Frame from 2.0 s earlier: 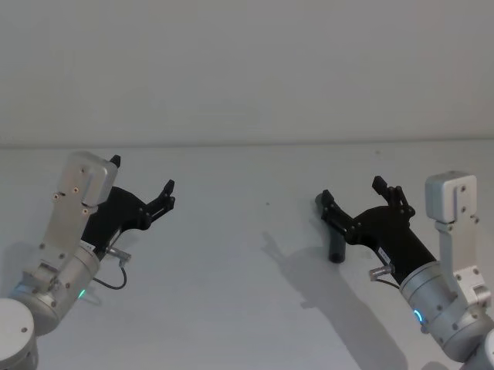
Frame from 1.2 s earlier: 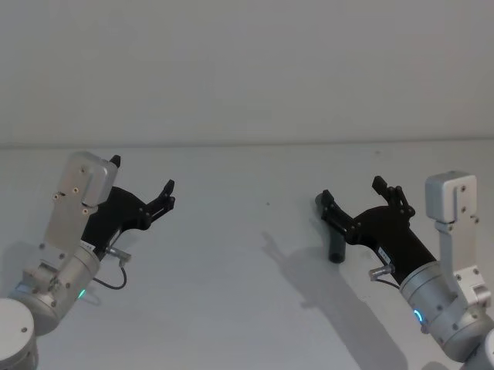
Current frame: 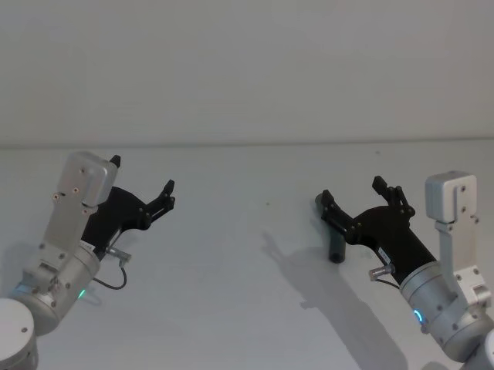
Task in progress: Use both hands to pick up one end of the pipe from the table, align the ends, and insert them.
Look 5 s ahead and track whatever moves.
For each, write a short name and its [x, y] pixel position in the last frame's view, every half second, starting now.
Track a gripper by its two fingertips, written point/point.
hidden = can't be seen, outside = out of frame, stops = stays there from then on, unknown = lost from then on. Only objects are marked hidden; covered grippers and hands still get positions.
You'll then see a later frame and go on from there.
robot's right gripper: [325, 193]/[375, 179] [325, 193]/[375, 178] [318, 202]/[364, 186] [318, 204]/[362, 189] [316, 210]/[359, 195] [316, 212]/[358, 197] [314, 214]/[356, 200] [314, 217]/[355, 204] [312, 217]/[352, 203] [311, 218]/[351, 204] [312, 223]/[352, 209]

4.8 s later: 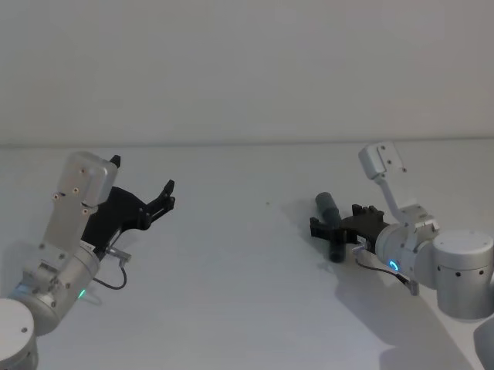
robot's left gripper: [120, 158]/[170, 183] [120, 158]/[170, 183] [115, 154]/[166, 179] [72, 154]/[125, 174] [32, 182]/[87, 193] [30, 191]/[83, 201] [43, 201]/[92, 213] [40, 205]/[88, 218] [42, 205]/[91, 214] [47, 210]/[95, 216] [49, 208]/[96, 218]

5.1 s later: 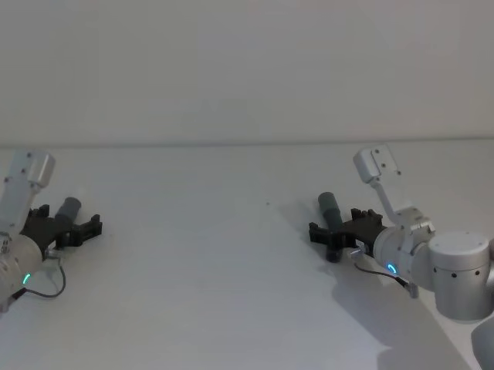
gray corrugated pipe with white connector: [63, 223] [66, 222] [67, 221] [67, 221] [70, 219] [85, 208] [104, 193] [121, 184] [135, 183] [157, 180] [178, 180]
gray corrugated pipe with plain socket: [333, 226] [333, 226] [333, 226] [333, 226] [333, 226] [333, 226] [333, 226] [336, 227] [337, 226] [337, 210] [334, 186]
robot's left gripper: [49, 207]/[96, 219] [57, 208]/[88, 216] [64, 210]/[80, 215] [64, 210]/[80, 214] [66, 209]/[82, 213] [82, 194]/[97, 199] [104, 179]/[119, 185] [122, 169]/[137, 176] [137, 168]/[151, 177] [161, 166]/[173, 176] [188, 163]/[197, 177]
robot's right gripper: [312, 227]/[352, 212] [312, 227]/[352, 212] [312, 227]/[352, 212] [312, 227]/[352, 212] [312, 227]/[352, 212] [312, 226]/[352, 211] [315, 223]/[348, 210] [325, 218]/[339, 213] [327, 217]/[338, 213] [324, 202]/[334, 196] [319, 177]/[328, 169]

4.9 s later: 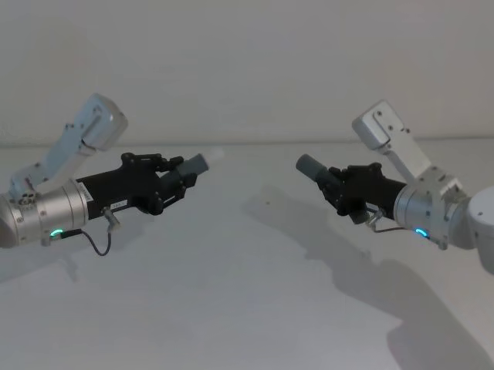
gray corrugated pipe with white connector: [175, 178] [188, 186] [195, 194] [197, 199] [198, 199] [201, 202] [201, 204] [201, 205] [200, 206] stops
gray corrugated pipe with plain socket: [334, 187] [334, 183] [333, 187] [327, 195] [316, 201] [309, 203] [305, 204] [301, 206] [298, 205] [296, 202] [295, 201]
robot's left gripper: [184, 163]/[194, 176] [200, 170]/[207, 186] [204, 181]/[210, 198] [206, 185]/[211, 202] [208, 185]/[213, 203] [210, 188]/[215, 206] [212, 191]/[217, 209] [211, 191]/[217, 210] [211, 192]/[216, 210] [209, 194]/[214, 212] [208, 194]/[213, 213]
robot's right gripper: [320, 180]/[329, 172] [318, 176]/[325, 166] [319, 184]/[324, 172] [314, 196]/[318, 183] [301, 202]/[305, 188] [295, 205]/[298, 191] [292, 206]/[294, 191] [287, 208]/[289, 193] [284, 209]/[286, 194] [283, 205]/[285, 190] [283, 203]/[285, 189]

